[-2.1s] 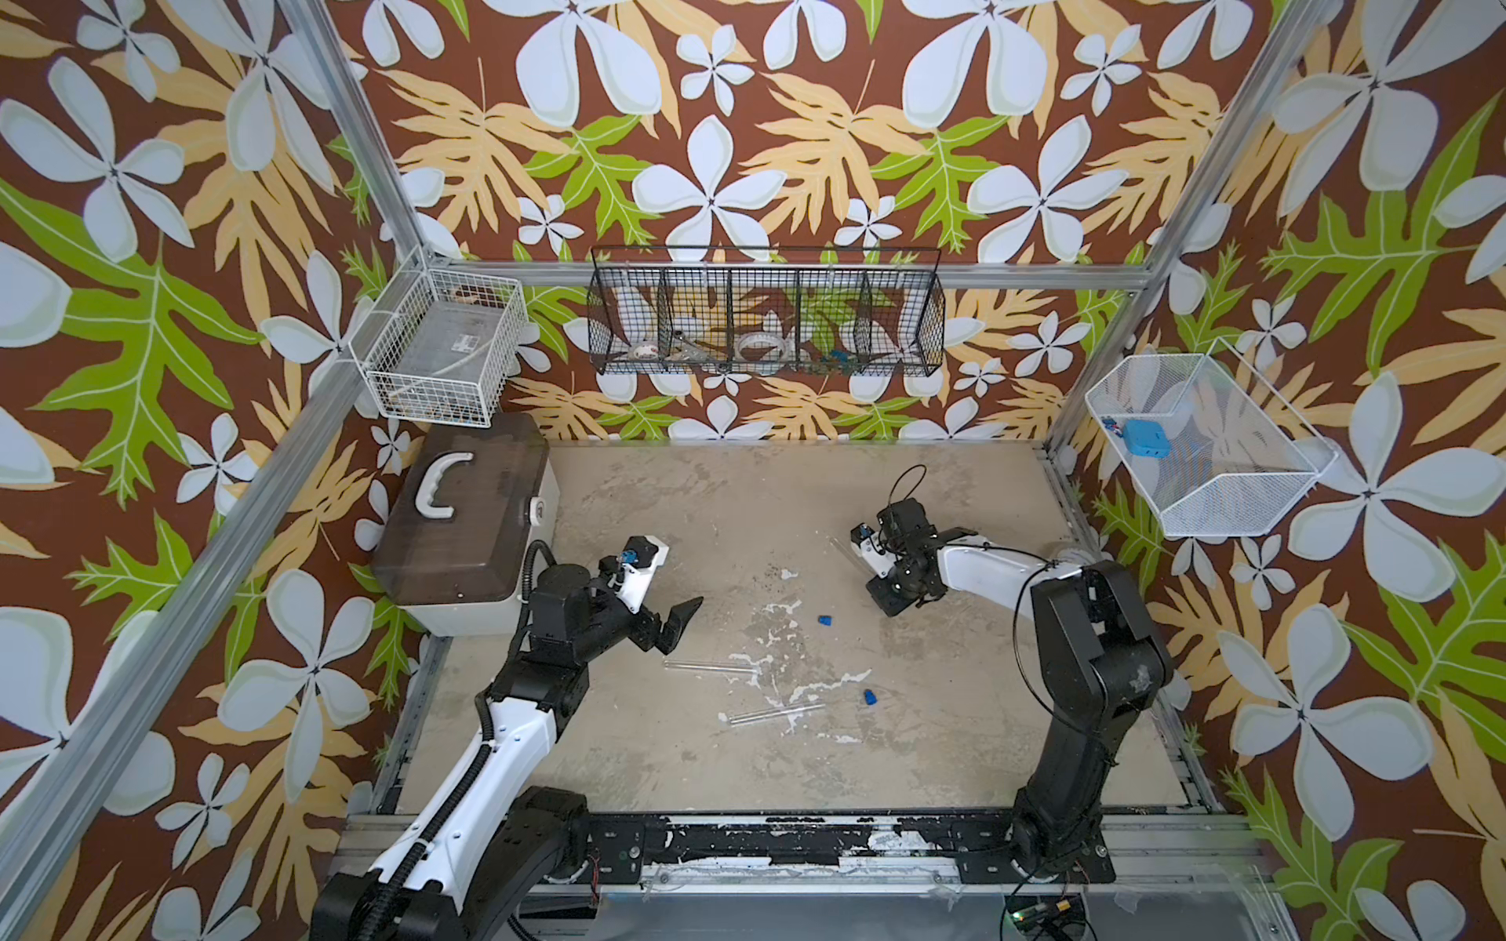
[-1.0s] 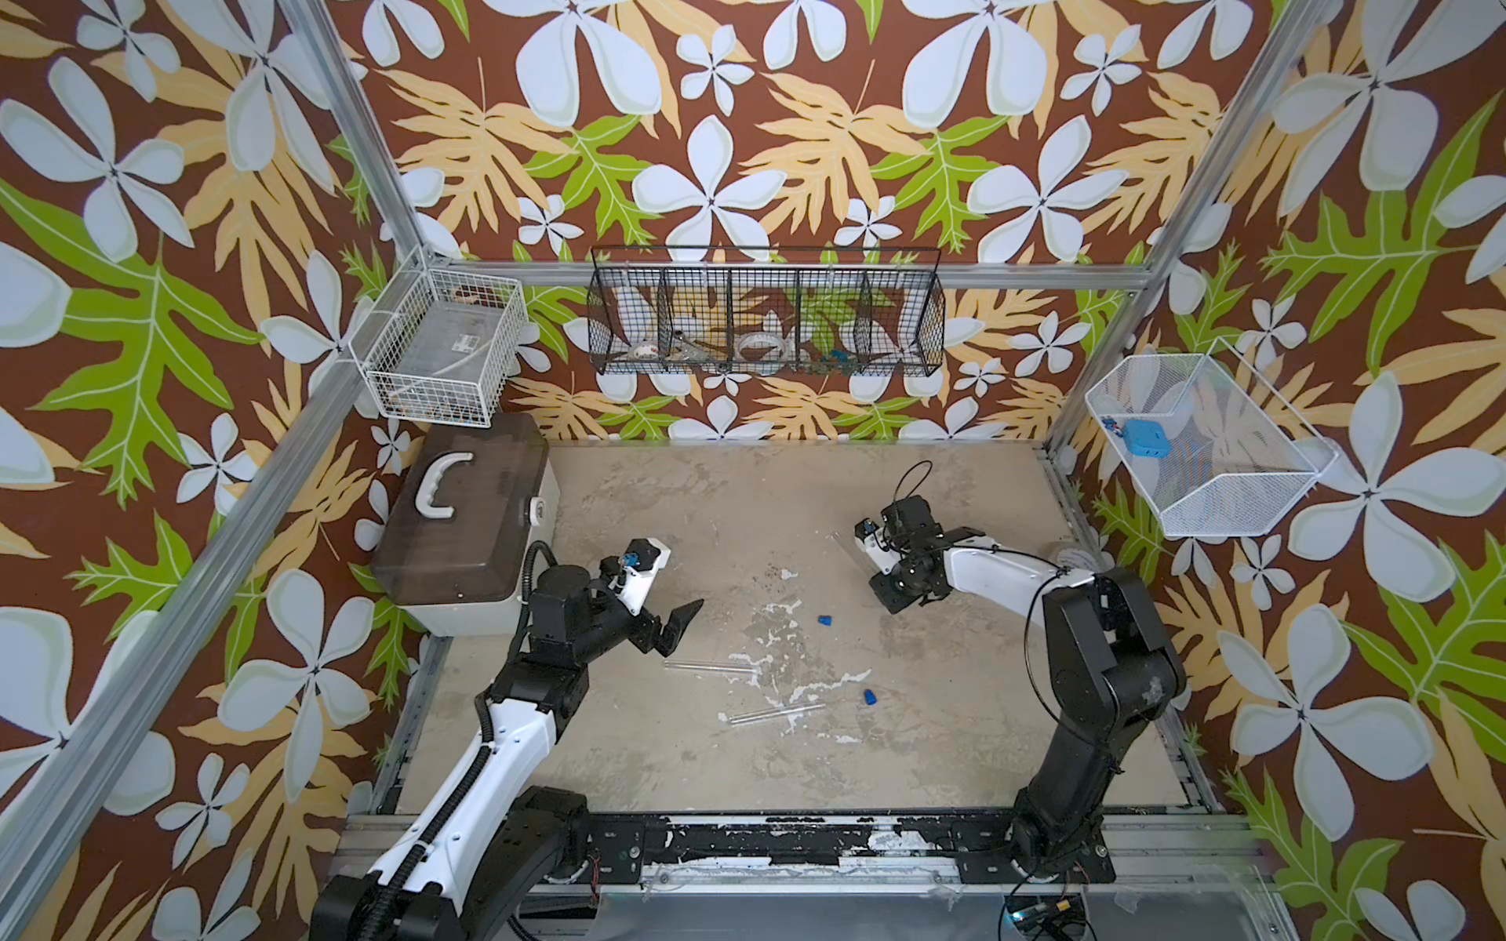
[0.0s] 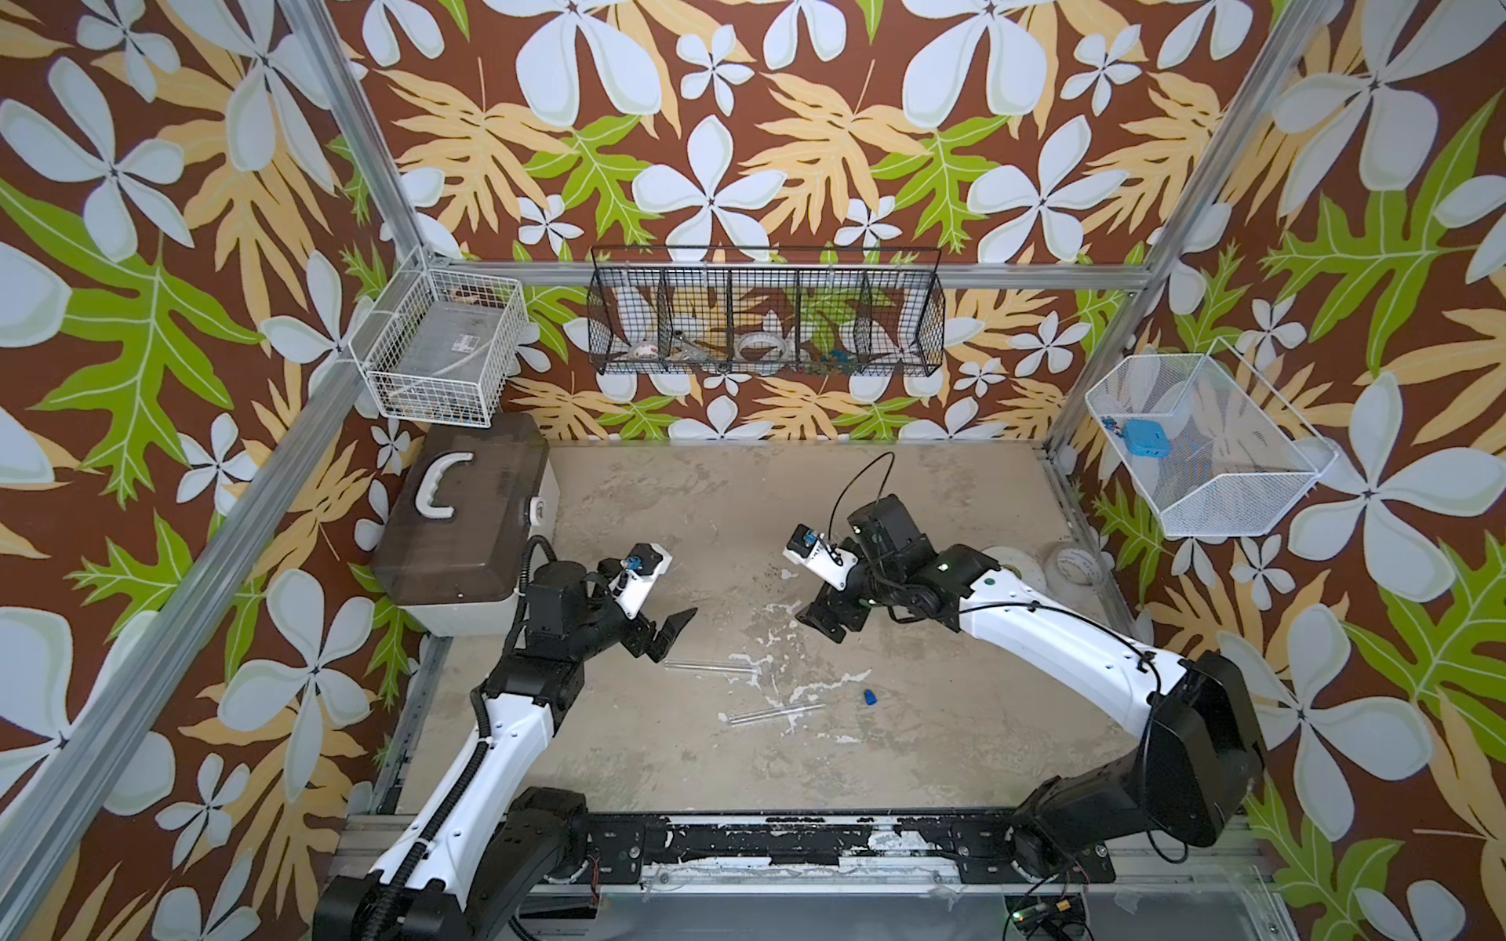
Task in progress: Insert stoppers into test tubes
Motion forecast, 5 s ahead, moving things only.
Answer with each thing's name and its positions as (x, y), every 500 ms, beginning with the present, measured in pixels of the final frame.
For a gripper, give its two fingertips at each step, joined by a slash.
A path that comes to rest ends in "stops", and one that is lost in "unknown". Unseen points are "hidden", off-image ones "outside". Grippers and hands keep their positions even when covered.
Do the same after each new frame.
clear test tube: (711, 668) (711, 668) (711, 668) (711, 668) (713, 665) (726, 647) (749, 626) (759, 622) (748, 652) (738, 659) (732, 659)
robot's left gripper: (650, 567)/(694, 610) (617, 552)/(671, 584) (574, 544)/(637, 563) (570, 543)/(633, 560) (571, 542)/(634, 560) (581, 543)/(642, 562) (644, 556)/(689, 591) (689, 599)/(712, 655) (702, 619)/(715, 678) (720, 649)/(726, 693) (725, 656)/(730, 687)
robot's right gripper: (800, 615)/(825, 569) (760, 627)/(778, 583) (734, 664)/(745, 631) (743, 682)/(750, 659) (748, 676)/(752, 663) (756, 667)/(759, 660) (785, 638)/(787, 631) (798, 630)/(799, 623) (787, 652)/(787, 644) (772, 657)/(772, 650) (767, 662)/(766, 655)

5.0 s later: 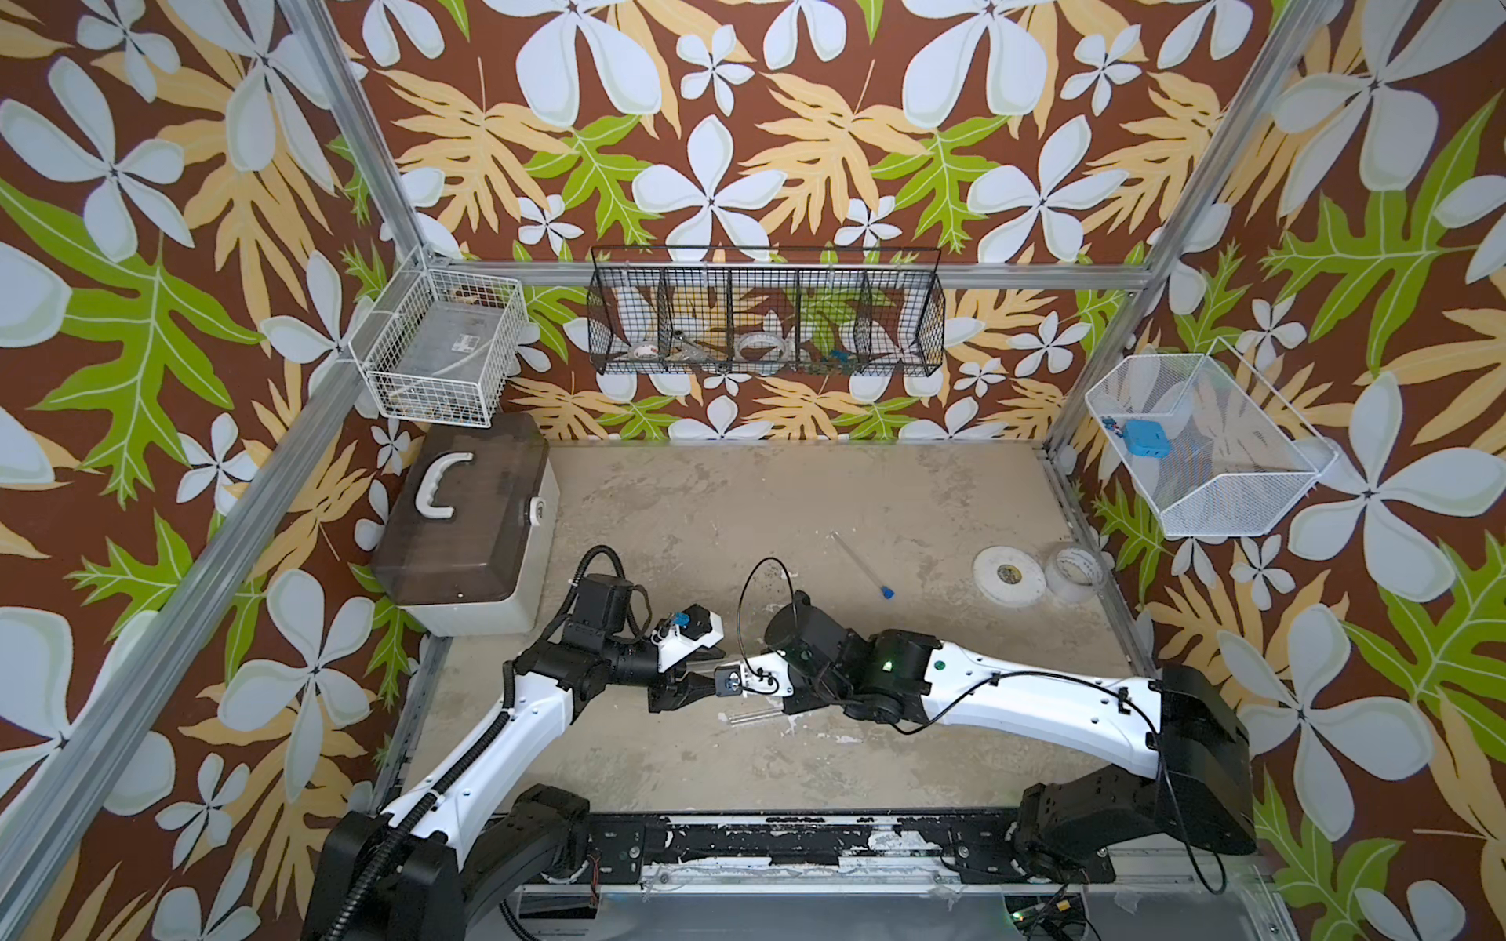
clear test tube: (732, 659) (732, 659) (729, 653) (720, 630) stops
robot's left gripper: (725, 656)/(729, 687) (727, 660)/(730, 681) (728, 662)/(729, 672) (714, 640)/(717, 649) (706, 624)/(709, 632) stops
robot's right gripper: (767, 662)/(766, 655) (767, 663)/(767, 657) (767, 666)/(766, 653) (803, 653)/(808, 600) (832, 611)/(843, 573) (829, 619)/(838, 592) (828, 631)/(835, 610) stops

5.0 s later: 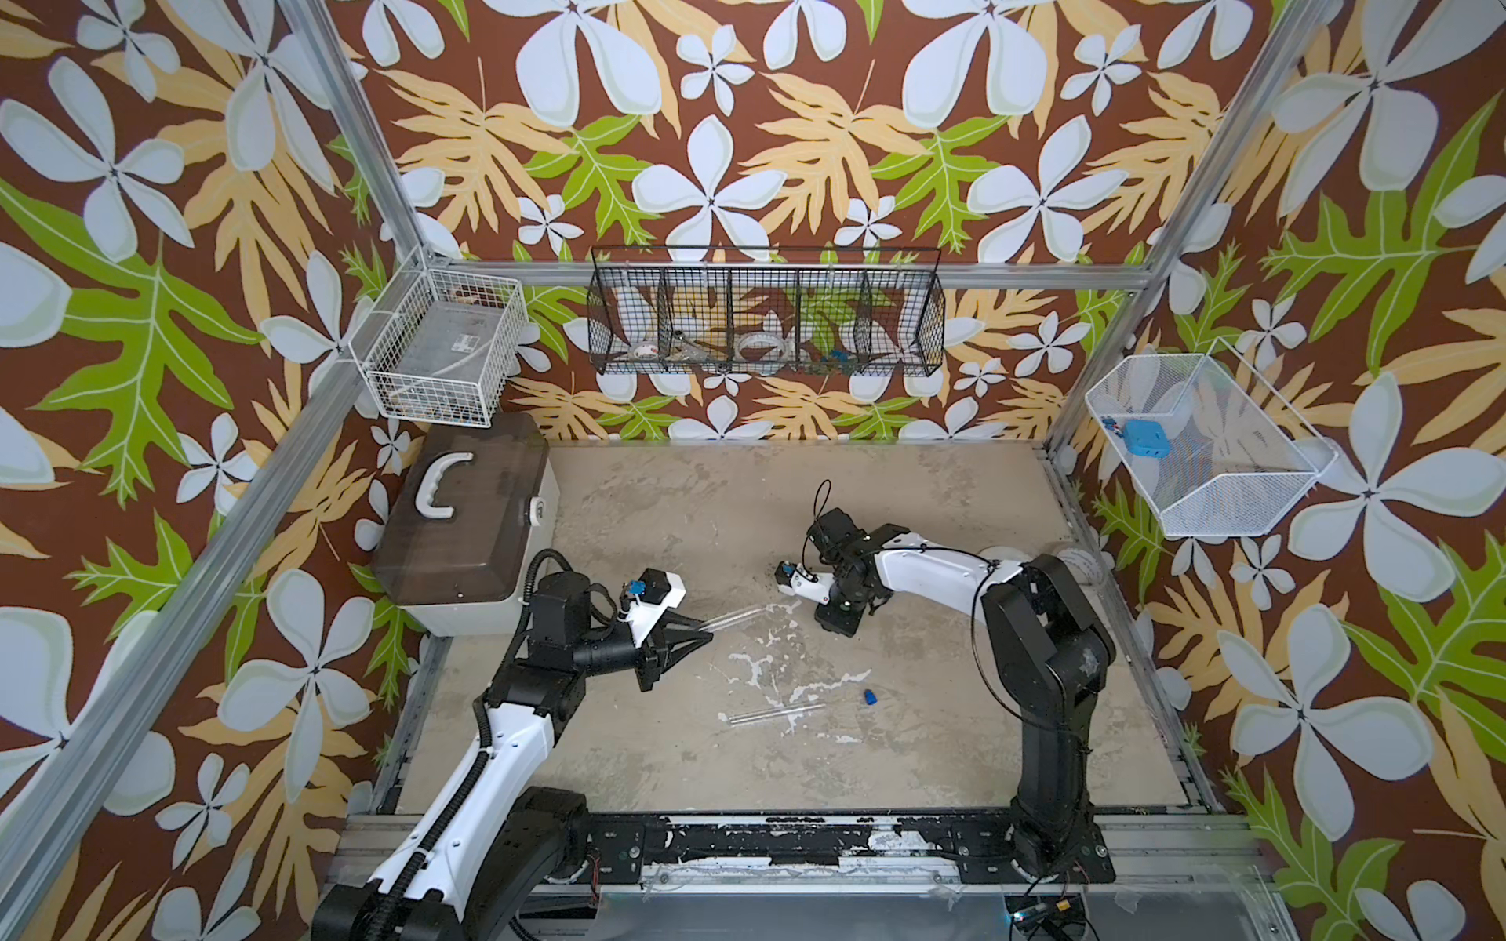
clear test tube: (711, 623) (711, 623) (715, 628) (727, 642) (734, 652) stops
robot's left gripper: (708, 627)/(712, 636) (708, 627)/(712, 635) (710, 632)/(713, 640) (717, 644)/(719, 654) (728, 659)/(730, 668) stops
robot's right gripper: (828, 628)/(832, 617) (828, 626)/(831, 620) (825, 612)/(828, 605) (814, 637)/(815, 630) (808, 648)/(807, 641) (798, 653)/(798, 647) stops

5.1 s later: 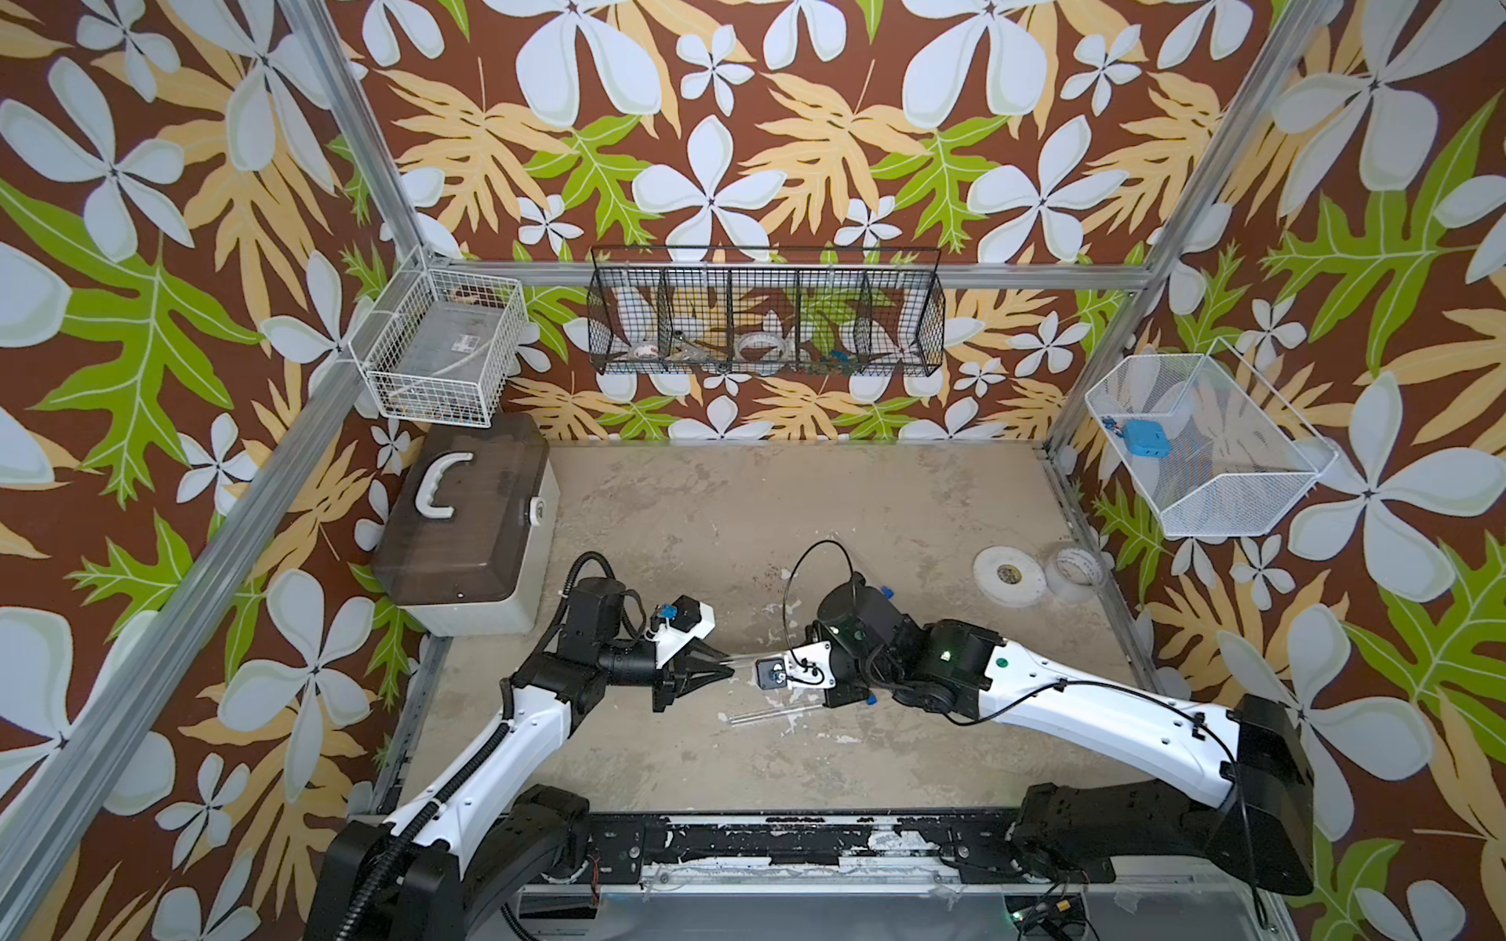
clear test tube: (737, 656) (737, 656) (737, 656) (737, 656) (734, 659) (736, 649) (733, 635) (732, 621) stops
blue stopper: hidden hidden hidden hidden hidden (784, 642) (781, 626) (781, 608) stops
robot's left gripper: (732, 662)/(733, 671) (732, 663)/(733, 673) (732, 665)/(733, 674) (733, 665)/(734, 674) (732, 667)/(733, 676) (730, 657)/(731, 666) (720, 628)/(722, 636) stops
robot's right gripper: (796, 659)/(795, 654) (793, 661)/(792, 656) (792, 662)/(791, 657) (791, 662)/(790, 657) (786, 664)/(785, 660) (785, 679)/(782, 640) (816, 651)/(829, 606) (808, 616)/(814, 595) (798, 609)/(800, 599) (784, 611)/(786, 603) (780, 613)/(782, 607)

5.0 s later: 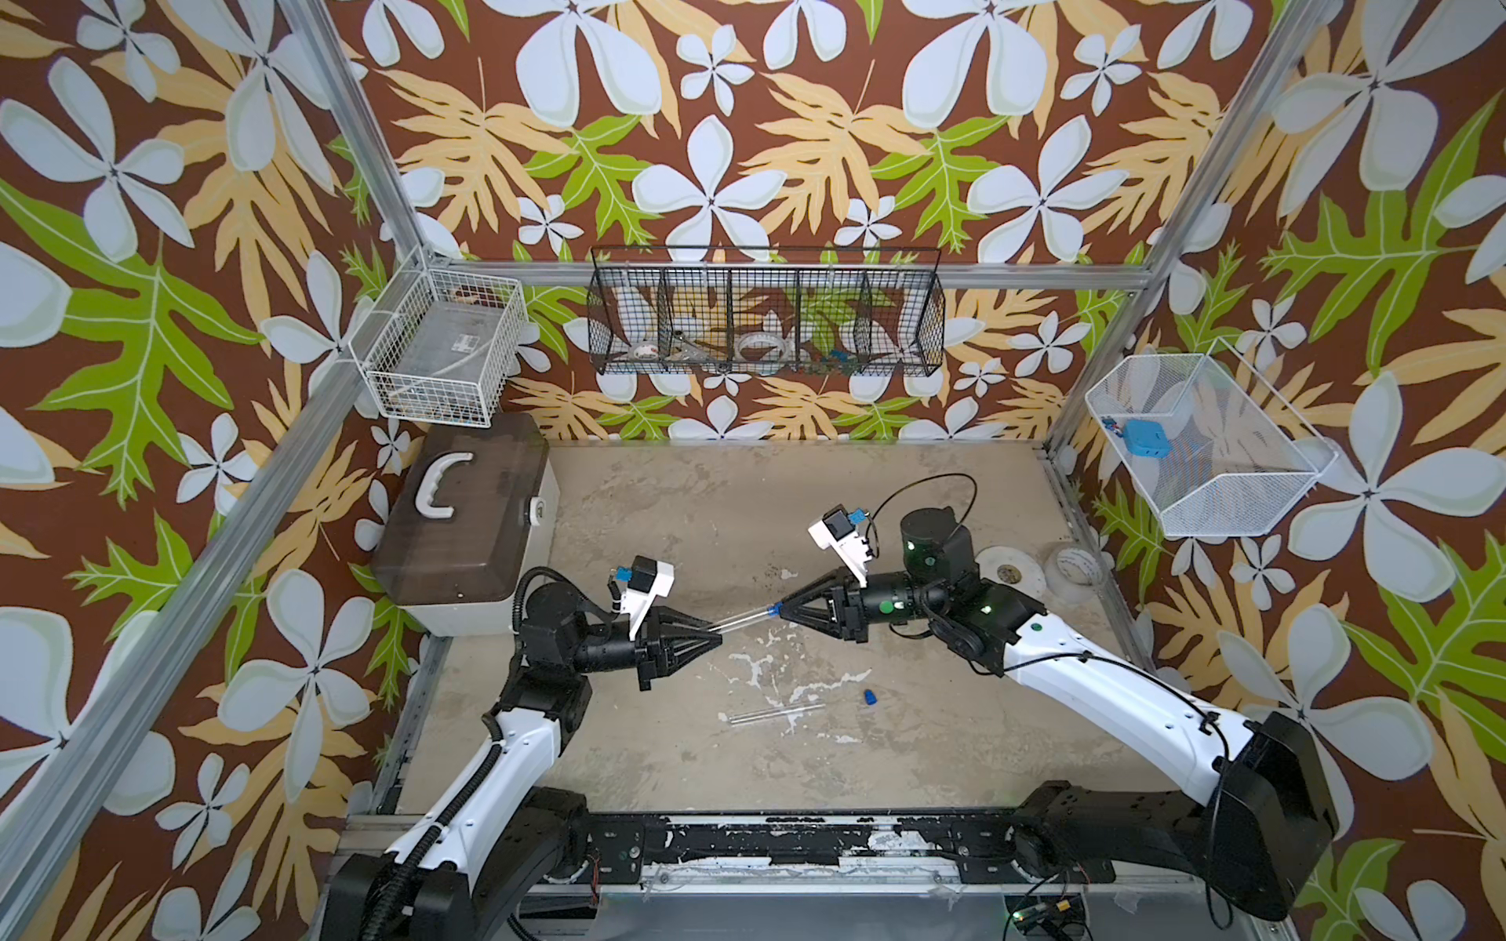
robot's right gripper: (779, 613)/(781, 607) (776, 610)/(777, 608) (771, 607)/(771, 606) (767, 598)/(768, 597) (804, 601)/(805, 594) (801, 617)/(802, 612) (787, 624)/(788, 620) (785, 622)/(786, 619) (805, 605)/(813, 574) (782, 651)/(781, 608) (771, 645)/(769, 622)

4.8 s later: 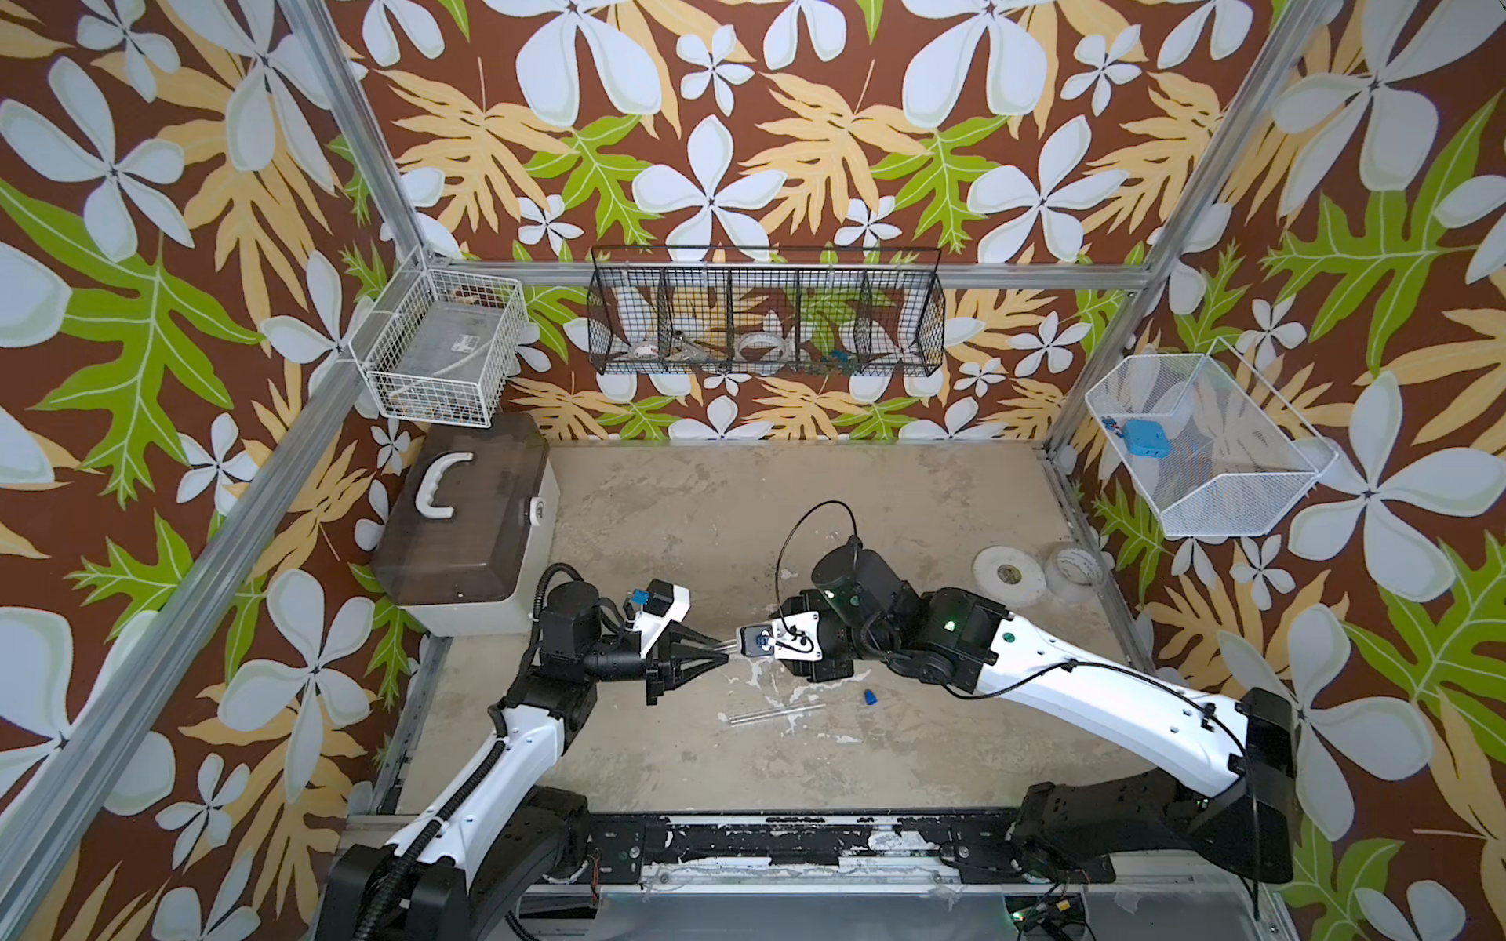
clear test tube: (737, 642) (737, 642) (736, 642) (734, 642) (786, 590) (815, 568) (844, 574) (841, 588) stops
robot's left gripper: (726, 648)/(727, 657) (727, 650)/(727, 659) (726, 645)/(728, 666) (713, 612)/(727, 667) (650, 561)/(697, 598) stops
robot's right gripper: (775, 650)/(773, 617) (769, 644)/(768, 630) (771, 643)/(771, 636) (781, 641)/(781, 634) (826, 595)/(828, 588) (842, 589)/(846, 584) (856, 603)/(860, 600) (856, 617)/(862, 613) (855, 612)/(869, 601) (851, 584)/(874, 562) (849, 615)/(870, 573)

